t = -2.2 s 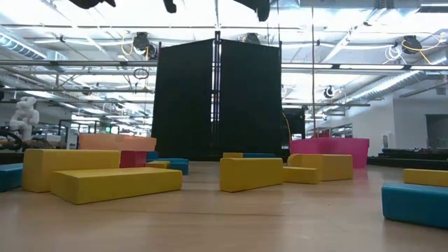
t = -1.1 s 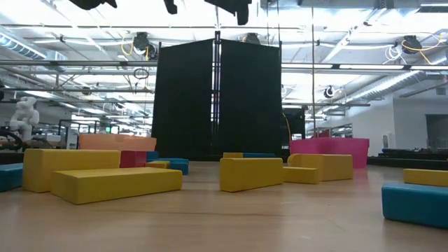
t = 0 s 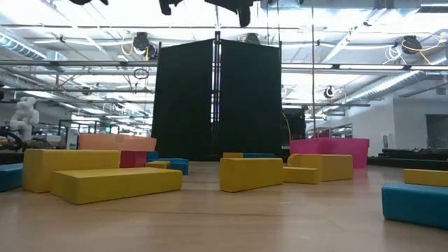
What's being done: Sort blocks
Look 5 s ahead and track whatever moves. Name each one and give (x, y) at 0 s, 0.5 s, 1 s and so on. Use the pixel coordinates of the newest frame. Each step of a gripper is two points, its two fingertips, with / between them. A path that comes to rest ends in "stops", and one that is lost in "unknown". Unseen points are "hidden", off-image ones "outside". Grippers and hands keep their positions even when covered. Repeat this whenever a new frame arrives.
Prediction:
flat red block: hidden (293, 48) (313, 103) hidden hidden hidden hidden hidden hidden hidden hidden
robot's left gripper: outside (180, 3)/outside (177, 16)/(186, 0) (177, 16)/outside (185, 7)/outside (165, 55)/(141, 44) (145, 96)/(133, 78) (173, 74)/(136, 79) (160, 124)/(114, 136) (160, 135)/(111, 148) (159, 158)/(124, 169)
robot's right gripper: outside (299, 59)/(303, 60) (320, 113)/(324, 114) (332, 136)/(338, 136) (310, 121)/(325, 126) (281, 60)/(289, 73) (289, 63)/(298, 76) (295, 65)/(300, 77) stops

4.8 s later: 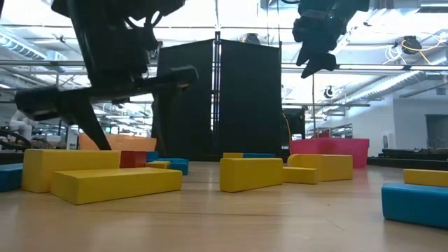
red block: (133, 161) (141, 161) (189, 100) (232, 41) hidden hidden hidden hidden (281, 4) (304, 59) (320, 126)
flat yellow block: (155, 168) (157, 168) (161, 168) stops
blue block: (176, 168) (177, 168) (184, 168) (190, 168) stops
robot's left gripper: (165, 156)/(116, 171) (144, 160)/(135, 163) (197, 111)/(193, 114) outside outside outside outside outside outside (203, 23)/(217, 15) (186, 45)/(200, 39)
robot's right gripper: (297, 66)/(301, 77) (297, 66)/(302, 78) (294, 64)/(299, 76) (274, 18)/(270, 38) outside outside outside outside outside (311, 66)/(312, 67) (304, 135)/(305, 136)

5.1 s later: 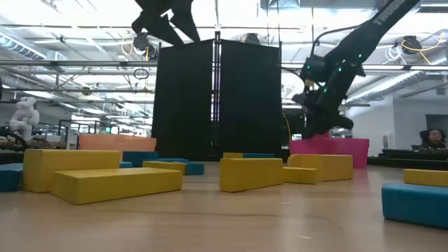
blue block: (141, 159) (141, 159) (141, 159) (141, 159) (141, 159) (141, 159) (139, 155) (138, 159) (172, 97) (95, 12) hidden
robot's left gripper: (184, 47)/(198, 41) (183, 48)/(198, 42) (180, 48)/(190, 37) (139, 101)/(141, 106) (161, 115)/(158, 123) (161, 126)/(154, 129) (148, 154)/(137, 157) (133, 165)/(127, 166) (170, 100)/(170, 98) (94, 26)/(91, 11) outside
robot's right gripper: (305, 142)/(306, 143) (300, 133)/(311, 138) (285, 27)/(286, 46) (330, 3)/(327, 27) outside/(334, 11) outside/(335, 9) outside/(335, 9) outside/(333, 17) outside/(312, 9) outside/(316, 10) outside/(315, 10)

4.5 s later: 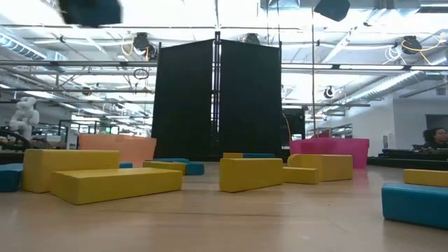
blue block: (171, 162) (171, 162) (171, 162) (171, 162) (171, 162) (171, 162) (171, 162) (171, 162) (171, 162) (172, 159) (170, 107)
robot's left gripper: (94, 26)/(91, 11) outside outside outside outside outside (146, 76)/(161, 71) (168, 122)/(181, 121) (165, 156)/(177, 158) (167, 170)/(172, 171) (172, 118)/(177, 116)

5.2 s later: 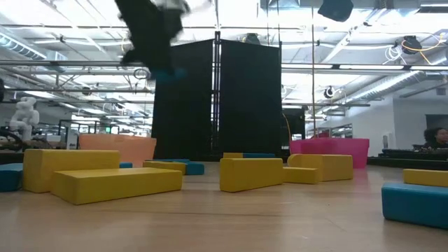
blue block: (169, 74) (51, 24) hidden hidden hidden hidden hidden hidden hidden hidden hidden
robot's left gripper: (166, 78)/(171, 73) (51, 5)/outside outside outside outside outside outside (101, 17)/outside (81, 106)/(34, 101) (62, 129)/outside (40, 161)/outside
robot's right gripper: outside/(320, 12) outside/(320, 12) outside/(314, 10) (317, 7)/(313, 27) (317, 8)/(314, 28) (317, 8)/(314, 28) (318, 8)/(314, 28) (318, 8)/(314, 28) (318, 8)/(314, 28) (318, 8)/(314, 28) (321, 9)/(317, 30)

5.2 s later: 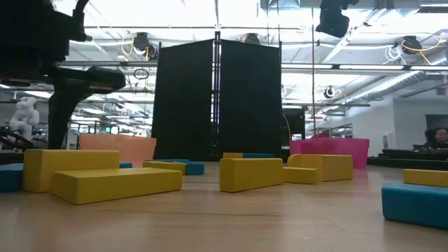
blue block: (10, 177) (10, 177) (12, 172) (23, 119) (38, 25) hidden hidden hidden hidden hidden hidden
large yellow block: (71, 170) (71, 170) (77, 170) (94, 169) (113, 168) stops
robot's left gripper: (51, 159)/outside (33, 178)/outside (6, 194)/outside (64, 122)/(34, 121) outside outside outside outside outside outside (106, 39)/(122, 20)
robot's right gripper: (321, 9)/(317, 30) (321, 9)/(317, 30) (321, 9)/(318, 30) (320, 9)/(317, 30) (320, 9)/(316, 29) (318, 8)/(313, 28) (311, 5)/(308, 25) stops

